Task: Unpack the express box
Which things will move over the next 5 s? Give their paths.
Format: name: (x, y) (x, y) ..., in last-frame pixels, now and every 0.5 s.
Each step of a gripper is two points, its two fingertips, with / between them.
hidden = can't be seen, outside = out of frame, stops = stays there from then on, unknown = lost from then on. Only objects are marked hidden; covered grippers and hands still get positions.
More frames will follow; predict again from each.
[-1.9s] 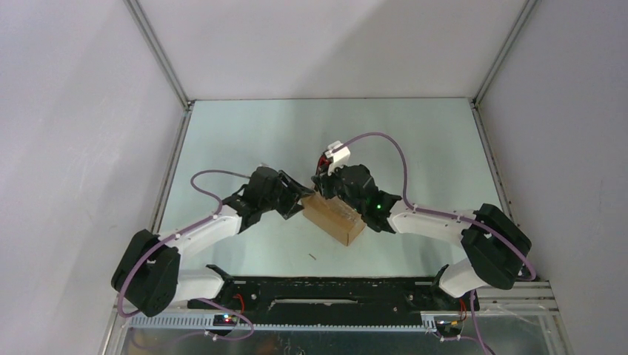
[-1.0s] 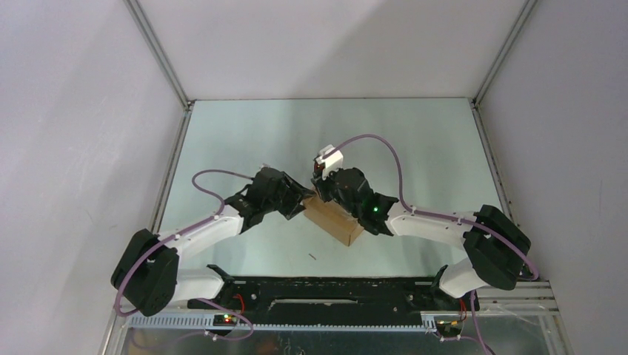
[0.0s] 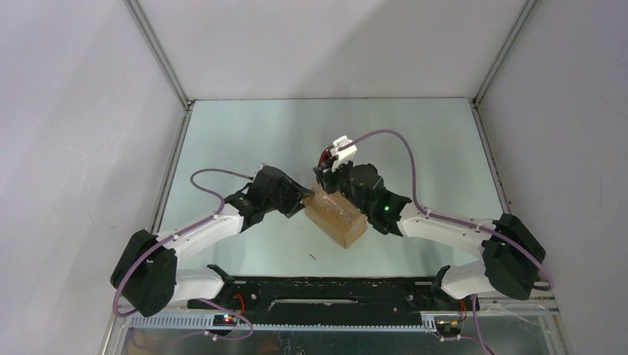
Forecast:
brown cardboard box: (336, 215) (335, 214) (335, 200) (335, 200) (334, 196) (330, 200) (330, 203) stops
red utility knife: (324, 163) (326, 164) (324, 171) (318, 173) (318, 174) (315, 180) (316, 178) (318, 174) (320, 170) (323, 164) (323, 164)
robot's left gripper: (303, 204)/(311, 193) (300, 205)/(310, 192) (299, 206)/(310, 193) (299, 205)/(310, 193) (298, 205)/(309, 192) (294, 199)/(306, 186) (299, 189)/(312, 177) (296, 190)/(312, 175) (300, 189)/(312, 176) (294, 204)/(308, 189) (297, 202)/(311, 188)
robot's right gripper: (316, 167)/(320, 164) (317, 168)/(321, 165) (315, 176)/(320, 173) (309, 176)/(312, 172) (309, 178)/(312, 174) (309, 177)/(313, 173) (310, 176)/(314, 174) (311, 176)/(315, 173) (311, 176)/(315, 172) (314, 165)/(318, 161) (315, 167)/(318, 164)

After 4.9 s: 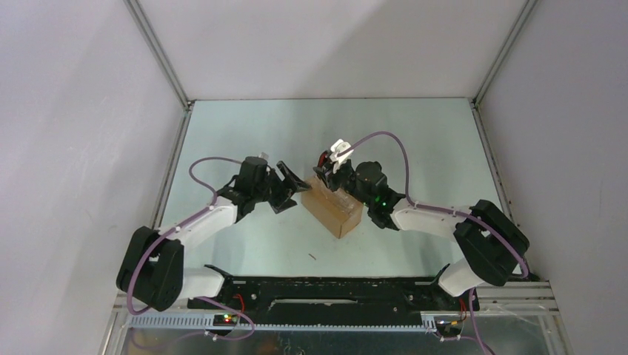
red utility knife: (323, 164) (322, 164) (321, 164) (323, 164) (326, 166) (328, 167) (327, 167) (327, 170) (322, 168) (325, 172) (328, 176)
robot's right gripper: (315, 167)/(318, 163) (313, 168)/(317, 165) (314, 167)/(318, 164) (315, 166)/(319, 163) (316, 176)/(320, 173) (317, 175)/(321, 172) (317, 175)/(321, 172) (318, 181)/(322, 178) (313, 169)/(317, 166) (317, 175)/(321, 171) (320, 180)/(324, 176)

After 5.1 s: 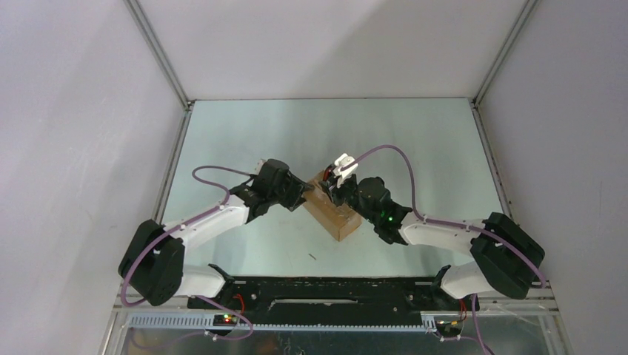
brown cardboard box: (333, 206) (333, 209) (333, 207) (332, 205) (328, 207) (321, 215) (317, 216) (318, 217) (318, 222) (318, 224) (307, 218)
red utility knife: (329, 177) (333, 177) (330, 179) (327, 178) (324, 179) (314, 189) (312, 198) stops
robot's left gripper: (305, 197)/(311, 187) (306, 199)/(312, 189) (304, 200)/(317, 182) (307, 202)/(318, 186) (301, 200)/(312, 188) (286, 207)/(304, 191) (286, 208)/(300, 196) (288, 207)/(299, 197) (286, 209)/(297, 199) (286, 211)/(297, 201) (276, 206)/(287, 197)
robot's right gripper: (321, 180)/(325, 177) (326, 186)/(330, 183) (322, 186)/(325, 183) (321, 184)/(325, 181) (317, 186)/(321, 183) (309, 193)/(312, 190) (306, 199)/(309, 195) (306, 199)/(309, 195) (305, 200)/(308, 196) (306, 203)/(310, 199) (306, 205)/(309, 202)

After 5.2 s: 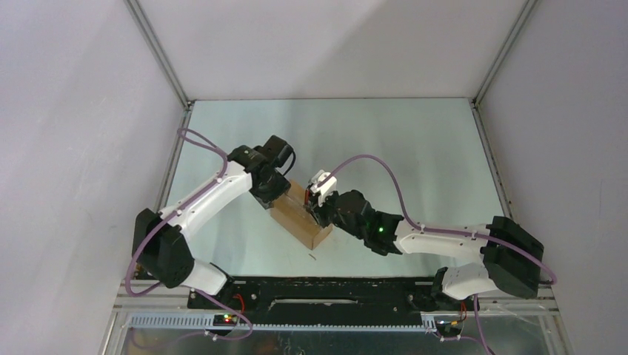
red utility knife: (309, 196) (308, 196) (310, 196) (313, 196) (320, 198) (327, 200) (330, 202) (333, 204) (334, 207) (329, 207) (326, 206)
robot's right gripper: (305, 204)/(309, 201) (305, 205)/(309, 201) (305, 204)/(309, 201) (308, 205)/(311, 202) (314, 206)/(318, 203) (318, 207)/(322, 204) (320, 207)/(324, 204) (323, 209)/(326, 206) (326, 212)/(329, 209) (320, 211)/(323, 208) (318, 208)/(321, 205)

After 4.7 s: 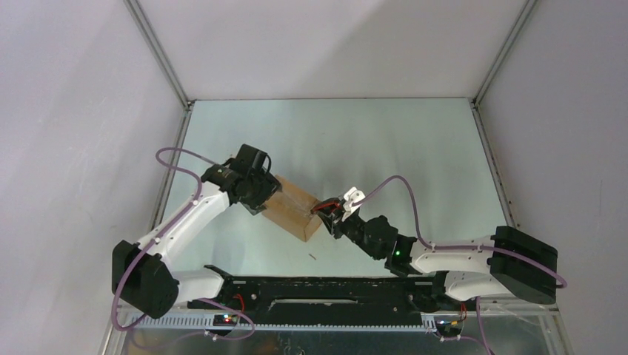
red utility knife: (326, 206) (327, 206) (331, 208) (339, 199) (348, 176) (353, 163) (358, 158) (359, 159) (359, 166) (356, 173) (355, 188)
robot's left gripper: (266, 206)/(280, 191) (275, 211)/(287, 199) (275, 213)/(285, 201) (267, 206)/(285, 187) (289, 173)/(307, 167) (318, 174)/(325, 178) (330, 178)/(333, 180) (333, 180)/(333, 180) (334, 186)/(334, 186) (331, 192)/(331, 192) (328, 205)/(328, 205)
robot's right gripper: (318, 208)/(322, 205) (317, 210)/(320, 207) (319, 213)/(322, 210) (330, 213)/(333, 210) (334, 175)/(336, 174) (334, 171)/(335, 171) (337, 168)/(338, 168) (337, 169)/(338, 168) (345, 175)/(349, 174) (357, 178)/(366, 174) (363, 187)/(372, 180)

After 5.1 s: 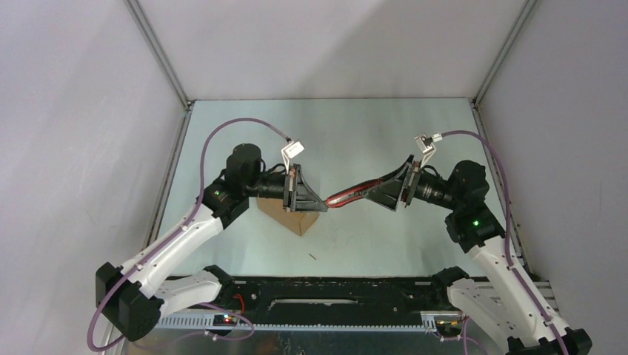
red utility knife: (354, 193) (353, 207) (348, 226) (345, 233) (350, 222) (352, 216) (347, 215) (343, 219) (341, 222) (338, 222) (336, 221)
robot's left gripper: (328, 208)/(328, 208) (328, 220)/(328, 220) (325, 237)/(325, 237) (318, 247)/(318, 247) (306, 192)/(325, 194) (269, 201)/(292, 185) (268, 213)/(288, 193) (265, 215)/(285, 194) (261, 214)/(276, 197) (260, 215)/(276, 197) (267, 213)/(279, 198)
robot's right gripper: (362, 191)/(369, 183) (356, 207)/(360, 197) (350, 231)/(353, 220) (346, 242)/(347, 240) (352, 225)/(354, 225) (353, 218)/(355, 219) (348, 215)/(350, 216) (344, 221)/(346, 222) (343, 224)/(344, 225) stops

